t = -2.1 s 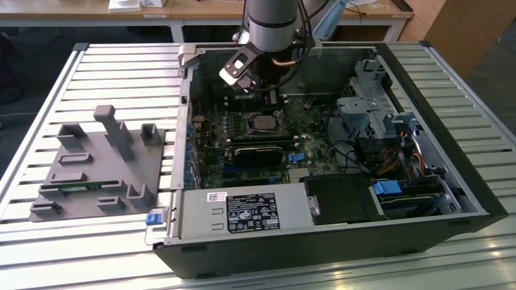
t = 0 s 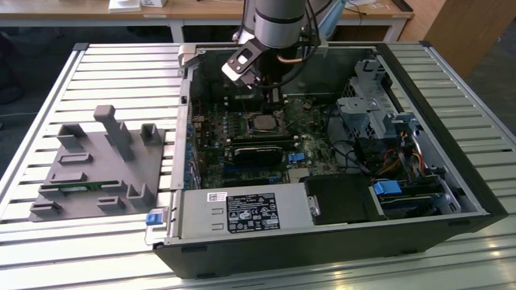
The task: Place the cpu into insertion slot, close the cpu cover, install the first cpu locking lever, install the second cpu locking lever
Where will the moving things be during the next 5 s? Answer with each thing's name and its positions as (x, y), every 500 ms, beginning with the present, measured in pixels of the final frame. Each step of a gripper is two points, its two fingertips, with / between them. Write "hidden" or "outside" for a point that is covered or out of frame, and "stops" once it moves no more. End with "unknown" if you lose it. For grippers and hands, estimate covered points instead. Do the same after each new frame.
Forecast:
gripper: (267, 118)/(267, 117) (267, 115)/(267, 114) (269, 114)/(269, 113) (270, 113)/(270, 113) (270, 111)/(270, 111) (270, 110)/(270, 109) (271, 110)/(271, 109) (275, 110)/(275, 109) (276, 109)/(276, 108) (279, 108)/(279, 108) (286, 108)/(286, 107)

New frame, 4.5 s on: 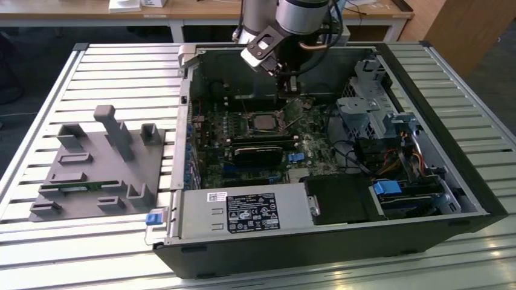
gripper: (279, 108)/(279, 108) (286, 108)/(286, 107) (287, 108)/(287, 107) (290, 108)/(290, 107) (294, 108)/(294, 107) (297, 107)/(297, 107) (299, 107)/(299, 107) (301, 107)/(300, 107) (302, 107)/(301, 107) stops

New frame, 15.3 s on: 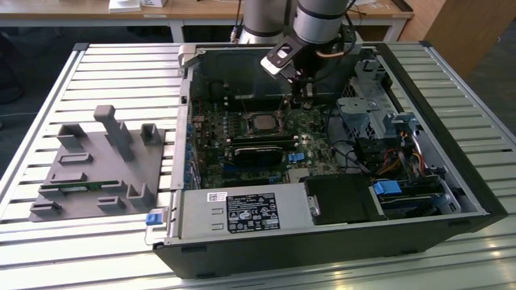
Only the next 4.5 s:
gripper: (293, 112)/(293, 112) (293, 112)/(293, 112) (292, 112)/(292, 112) (292, 113)/(292, 112) (291, 113)/(291, 112) (290, 113)/(289, 112) (288, 113)/(288, 112) (287, 113)/(287, 113) (285, 114)/(285, 114) (282, 115)/(282, 114)

